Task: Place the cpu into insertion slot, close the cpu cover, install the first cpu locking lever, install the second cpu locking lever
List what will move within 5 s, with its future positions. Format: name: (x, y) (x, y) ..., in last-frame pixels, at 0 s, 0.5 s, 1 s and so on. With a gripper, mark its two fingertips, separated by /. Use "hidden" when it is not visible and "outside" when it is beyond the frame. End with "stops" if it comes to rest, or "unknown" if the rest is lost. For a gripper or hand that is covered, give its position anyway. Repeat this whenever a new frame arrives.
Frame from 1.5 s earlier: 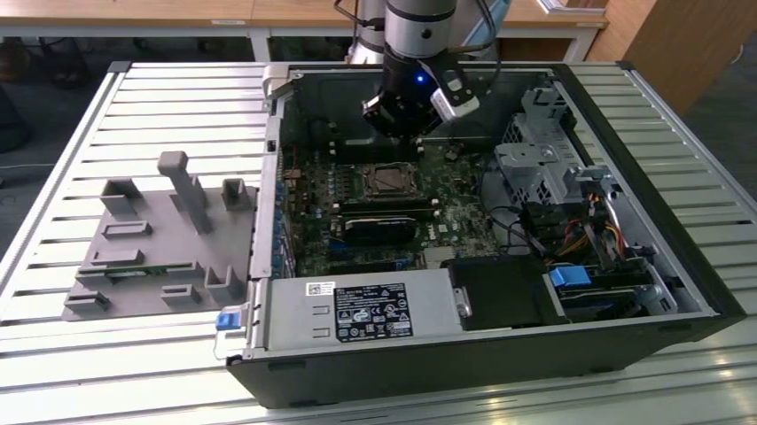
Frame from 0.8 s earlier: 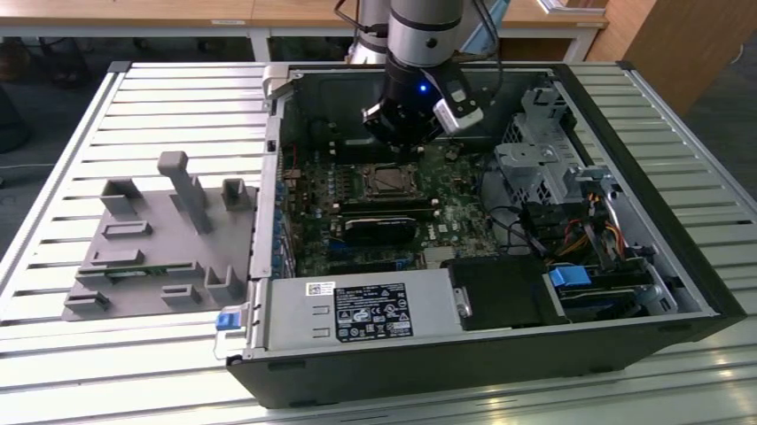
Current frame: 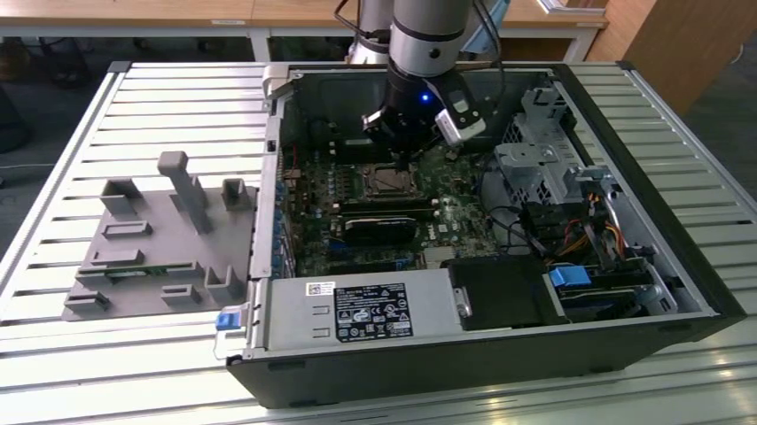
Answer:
metal cpu locking lever: (413, 184) (411, 184) (409, 184) (408, 184) (405, 185) (401, 186) (398, 187) (397, 188) stops
gripper: (402, 175)/(401, 175) (403, 180)/(402, 180) (404, 185)/(403, 185) (405, 190)/(404, 190) (402, 193)/(401, 193) (392, 194)/(391, 194) (385, 196)/(384, 196) (385, 197)/(384, 197) (382, 198)/(380, 198) stops

